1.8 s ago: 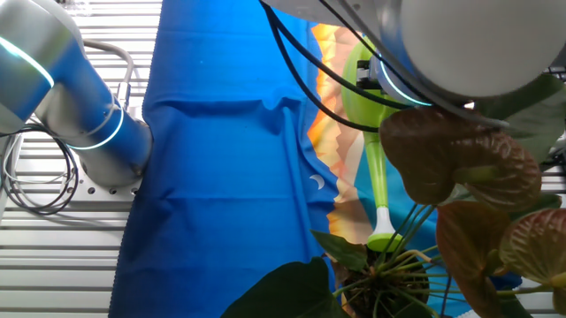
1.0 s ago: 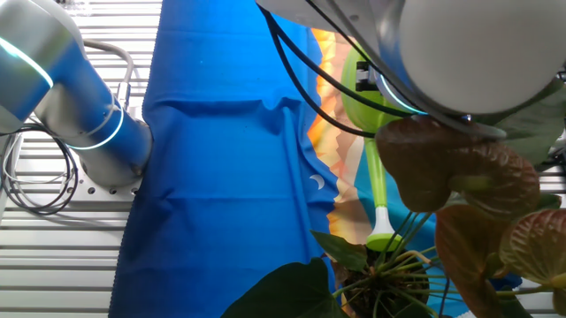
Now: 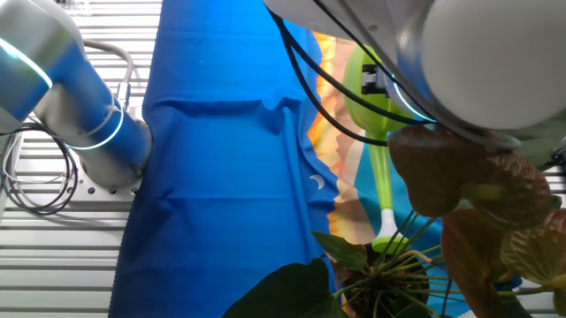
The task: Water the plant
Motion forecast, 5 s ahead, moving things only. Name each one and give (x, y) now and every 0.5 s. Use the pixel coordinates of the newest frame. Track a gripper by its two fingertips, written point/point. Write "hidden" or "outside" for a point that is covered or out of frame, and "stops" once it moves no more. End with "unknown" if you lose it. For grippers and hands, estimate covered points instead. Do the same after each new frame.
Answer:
green watering can: (381, 114) (384, 116) (382, 117) (381, 119) (380, 121) (378, 124) (376, 126) (375, 133) (376, 135) stops

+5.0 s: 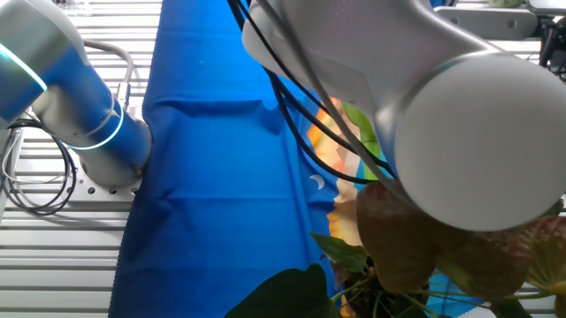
green watering can: (378, 137) (377, 136) (377, 137) (376, 137) (375, 138) (375, 138) (375, 138) (374, 137) (373, 128) (376, 122) (379, 118)

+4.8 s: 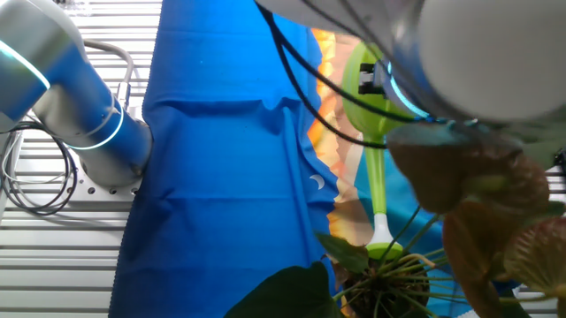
green watering can: (378, 118) (380, 116) (382, 115) (382, 114) (381, 112) (382, 107) (381, 103) (379, 100) (376, 99) (373, 96) (371, 96)
gripper: (388, 86)/(399, 87) (390, 83)/(402, 84) (392, 81)/(403, 81) (392, 76)/(403, 76) (392, 70)/(403, 71) (392, 65)/(403, 66) (389, 60)/(400, 61) (386, 57)/(396, 59) (381, 55)/(391, 56) (375, 52)/(385, 52) (373, 54)/(383, 54)

